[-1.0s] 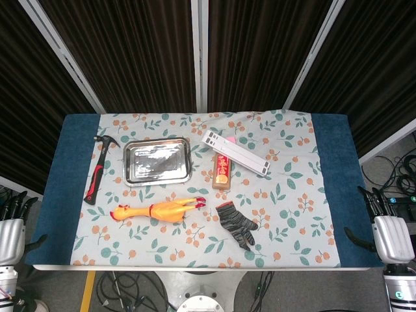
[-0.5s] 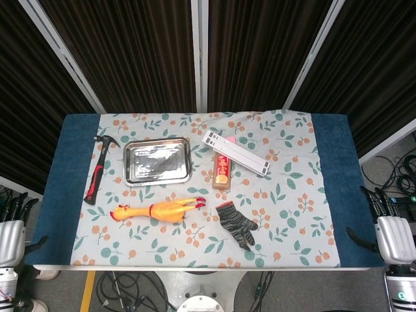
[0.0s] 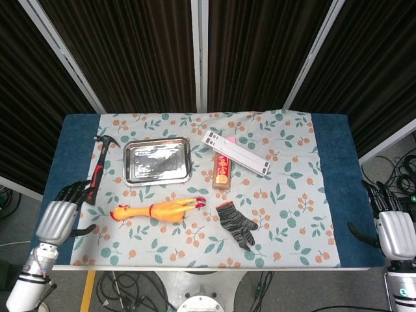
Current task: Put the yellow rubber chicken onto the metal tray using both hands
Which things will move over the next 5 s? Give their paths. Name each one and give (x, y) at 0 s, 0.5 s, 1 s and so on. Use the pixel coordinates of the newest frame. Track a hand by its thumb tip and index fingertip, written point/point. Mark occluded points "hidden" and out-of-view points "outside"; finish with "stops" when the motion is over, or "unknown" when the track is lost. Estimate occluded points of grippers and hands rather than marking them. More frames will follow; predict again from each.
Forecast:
yellow rubber chicken: (160, 211) (160, 211) (160, 211) (160, 209) (161, 203) (178, 202) (190, 189) (196, 187) (197, 184) (195, 184) (193, 180)
left robot hand: (96, 226)/(90, 182) (132, 225)/(137, 193) (140, 221)/(145, 199) (142, 216)/(145, 206) (140, 213)/(142, 204) (153, 208)/(155, 200) (166, 196)/(168, 188) (172, 193)/(174, 183) (173, 191)/(174, 181) (172, 191)/(172, 181) (170, 187)/(170, 177)
right robot hand: (348, 223)/(362, 181) (347, 223)/(361, 181) (346, 223)/(360, 182) (345, 223)/(358, 181) (345, 224)/(358, 182) (304, 220)/(299, 177) (254, 213)/(233, 173) (227, 202)/(203, 169) (217, 194)/(200, 171) (214, 194)/(198, 172) (214, 194)/(192, 161)

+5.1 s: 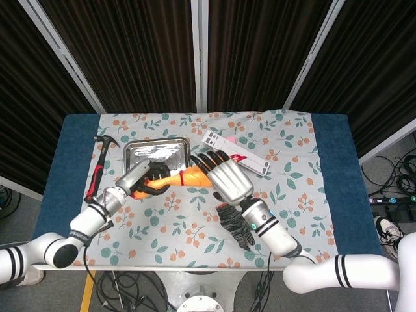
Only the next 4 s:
yellow rubber chicken: (192, 178) (192, 179) (192, 183) (192, 183) (182, 174) (169, 163) (162, 160) (156, 163) (153, 163)
left robot hand: (169, 185)/(170, 175) (169, 186)/(170, 176) (169, 189)/(170, 179) (169, 189)/(170, 179) (160, 182)/(160, 172) (149, 174)/(149, 163) (143, 171)/(143, 160) (141, 176)/(139, 150) (113, 184)/(110, 145)
right robot hand: (214, 194)/(190, 157) (210, 194)/(190, 162) (207, 193)/(193, 171) (211, 195)/(194, 166) (225, 191)/(206, 151) (244, 190)/(228, 144) (258, 190)/(245, 144) (265, 191)/(253, 144) (288, 195)/(283, 151)

